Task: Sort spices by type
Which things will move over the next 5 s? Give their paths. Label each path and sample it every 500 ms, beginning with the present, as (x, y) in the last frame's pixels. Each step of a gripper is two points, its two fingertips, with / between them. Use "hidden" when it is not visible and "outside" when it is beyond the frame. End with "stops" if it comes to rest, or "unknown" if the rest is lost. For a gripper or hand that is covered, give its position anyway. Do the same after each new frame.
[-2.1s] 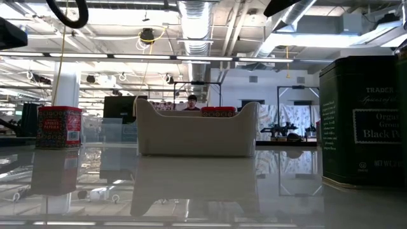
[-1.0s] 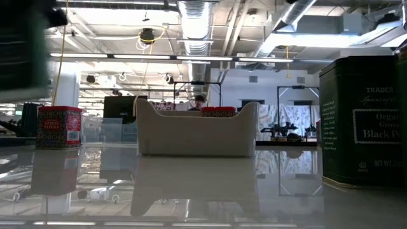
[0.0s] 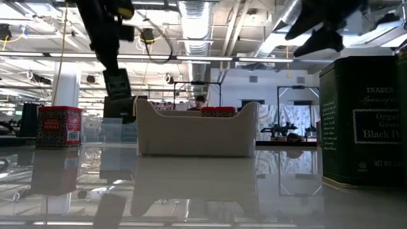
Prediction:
dark green black pepper tin: (117, 83) (106, 109) (107, 112) (107, 115) (107, 118) (114, 117) (117, 116) (118, 116) (118, 120) (121, 125) (123, 128)
robot's left gripper: (118, 76)/(118, 75) (108, 101)/(107, 101) (109, 111)/(108, 110) (115, 112)/(115, 111) (109, 111)/(109, 111) (116, 111)/(114, 111) (119, 111)/(114, 110) (121, 111)/(116, 110) (123, 111)/(118, 110) (122, 118)/(117, 117) (127, 121)/(123, 120)
robot's right gripper: (284, 41)/(293, 56) (267, 56)/(275, 69) (268, 56)/(275, 70) (264, 59)/(272, 72) (264, 59)/(272, 73) (264, 59)/(272, 73) (264, 59)/(271, 72) (263, 58)/(271, 72) stops

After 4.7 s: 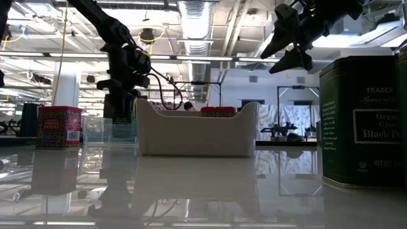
dark green black pepper tin: (122, 127) (124, 129) (127, 129) (129, 129) stops
robot's left gripper: (125, 118)/(121, 117) (126, 126)/(122, 125) (129, 125)/(125, 124) (131, 122)/(128, 122) (133, 122)/(129, 121) (134, 122)/(130, 121) (135, 122)/(129, 121) (136, 117)/(130, 116) (131, 86)/(129, 84) (127, 55)/(128, 48) (115, 69)/(108, 52)
robot's right gripper: (260, 59)/(269, 73) (260, 59)/(269, 73) (260, 60)/(269, 73) (260, 60)/(269, 74) (260, 60)/(269, 74) (260, 60)/(269, 74) (260, 60)/(269, 74) (260, 60)/(269, 74) (260, 60)/(269, 74) (264, 61)/(274, 76) (270, 66)/(280, 82)

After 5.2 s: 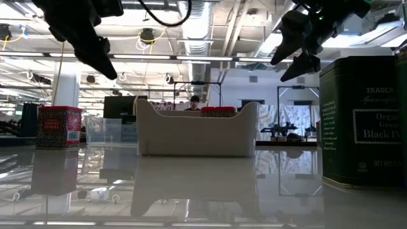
dark green black pepper tin: hidden hidden hidden hidden hidden hidden (268, 31) (246, 16) (240, 8) (237, 11) (228, 16)
robot's left gripper: (112, 67)/(104, 52) (103, 41)/(91, 26) (90, 60)/(74, 44) (87, 67)/(75, 50) (92, 61)/(81, 41) (127, 38)/(124, 17) (184, 4)/outside (220, 19)/(224, 0) (225, 19)/(229, 6) (226, 16)/(228, 7) (219, 21)/(223, 12)
robot's right gripper: (270, 64)/(280, 81) (298, 68)/(318, 81) (354, 84)/(379, 86) (371, 113)/(398, 110) (379, 119)/(391, 118) (318, 58)/(323, 64) (273, 14)/(277, 23) outside/(250, 7) outside/(248, 4) outside/(244, 7) (291, 10)/(288, 25)

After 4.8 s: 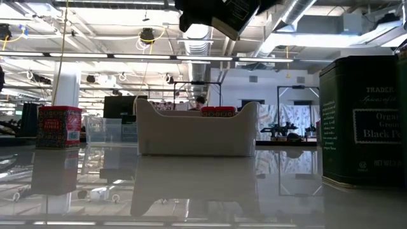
dark green black pepper tin: (236, 15) (220, 13) (223, 1) hidden hidden hidden hidden (229, 13) (235, 26) (235, 24) (233, 21)
robot's left gripper: (223, 21)/(226, 13) (203, 20)/(207, 13) outside outside outside outside outside (209, 22)/outside (196, 3)/outside (220, 10)/outside (221, 14)/outside
robot's right gripper: outside/(255, 16) (313, 30)/(310, 48) outside/(270, 19) outside outside outside outside (229, 21)/(231, 29) (234, 25)/(235, 33) stops

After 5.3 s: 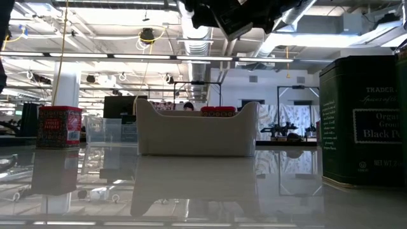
dark green black pepper tin: (231, 17) (233, 25) (236, 27) (236, 27) (230, 31) (205, 49) (165, 76) (126, 104) (112, 118) (114, 123) (114, 127)
robot's left gripper: (225, 25)/(225, 9) (228, 25)/(229, 9) (228, 22)/(228, 13) (228, 21)/(228, 13) (227, 22)/(228, 14) (189, 32)/(190, 27) (127, 69)/(129, 67) (110, 99)/(115, 99) (111, 117)/(113, 118) (118, 117)/(120, 118) (117, 117)/(119, 118)
robot's right gripper: (230, 20)/(231, 26) (233, 27)/(234, 33) (235, 29)/(236, 35) (234, 27)/(235, 35) (234, 18)/(236, 30) (238, 15)/(240, 30) (238, 17)/(239, 32) (236, 16)/(239, 32) (235, 17)/(240, 34) stops

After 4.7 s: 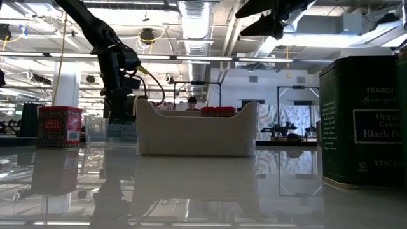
robot's left gripper: (119, 117)/(121, 118) (117, 117)/(119, 118) (117, 117)/(119, 118) (116, 114)/(119, 116) (108, 99)/(115, 100) (103, 107)/(110, 106) (106, 112)/(111, 110) (110, 114)/(113, 113) (107, 117)/(110, 117) stops

